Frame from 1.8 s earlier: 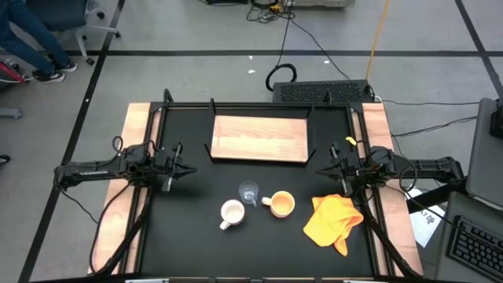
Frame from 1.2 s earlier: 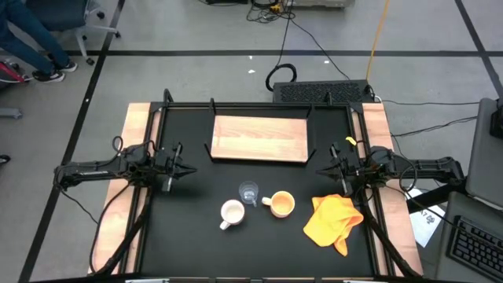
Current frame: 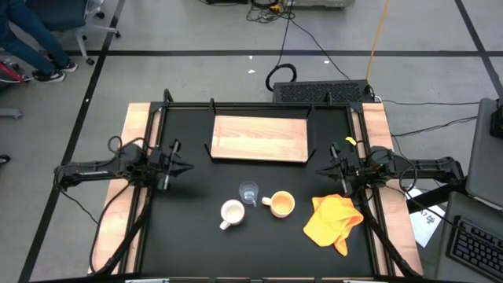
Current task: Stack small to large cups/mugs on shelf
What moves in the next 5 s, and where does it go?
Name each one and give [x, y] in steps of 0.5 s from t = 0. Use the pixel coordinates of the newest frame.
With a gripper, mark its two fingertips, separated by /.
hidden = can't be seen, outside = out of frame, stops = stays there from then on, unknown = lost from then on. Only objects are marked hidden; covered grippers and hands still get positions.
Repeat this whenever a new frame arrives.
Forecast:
left gripper: [194, 167]/[194, 166] [192, 166]/[192, 164] [192, 167]/[192, 165] [193, 170]/[193, 168] [199, 175]/[199, 174] [207, 181]/[207, 179] [215, 186]/[215, 185] [223, 190]/[223, 189] [232, 193]/[232, 191] [240, 194]/[240, 192] [239, 191]/[239, 189]

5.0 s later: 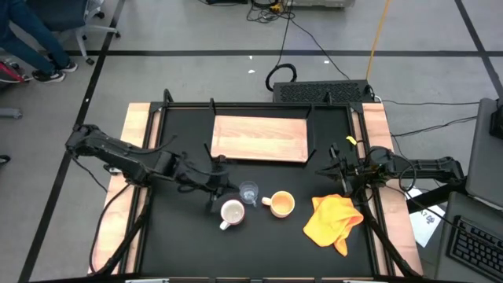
left gripper: [239, 191]/[239, 189] [240, 201]/[240, 199] [235, 198]/[236, 196] [234, 201]/[235, 197] [233, 204]/[235, 199] [233, 207]/[235, 200] [235, 212]/[238, 197] stops

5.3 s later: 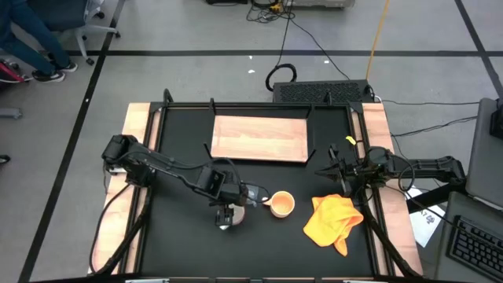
white mug: [232, 214] [232, 214] [232, 214] [232, 214] [232, 215] [232, 213] [230, 208] [228, 202] [225, 196] [225, 187] [225, 178]
left gripper: [232, 214]/[236, 200] [232, 212]/[235, 200] [233, 210]/[235, 203] [233, 208]/[234, 204] [233, 208]/[233, 204] [232, 206]/[233, 203] [230, 199]/[230, 196] [227, 193]/[228, 190] [225, 187]/[225, 183] [223, 177]/[224, 174] [224, 168]/[224, 165]

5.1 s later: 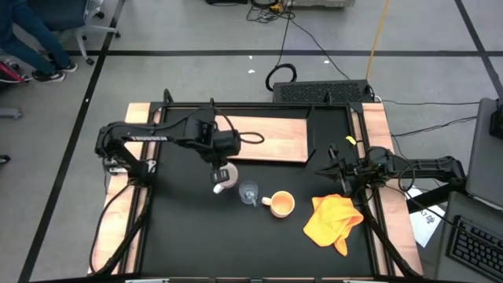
white mug: [226, 176] [226, 161] [226, 146] [226, 137] [228, 137] stops
left gripper: [224, 167]/[224, 164] [223, 152]/[223, 149] [223, 138]/[222, 135] [223, 130]/[222, 127] [225, 130]/[224, 127] [226, 131]/[226, 128] stops

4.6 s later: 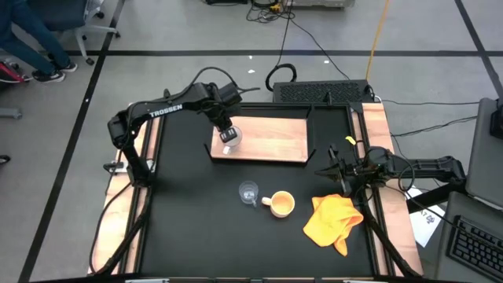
left gripper: [228, 132]/[226, 129] [229, 133]/[227, 130] [229, 133]/[227, 130] [229, 133]/[227, 130] [229, 133]/[228, 130] [229, 133]/[228, 129] [230, 135]/[227, 128] [231, 136]/[226, 127] [231, 133]/[226, 123] [228, 127]/[223, 116] [221, 123]/[215, 112]

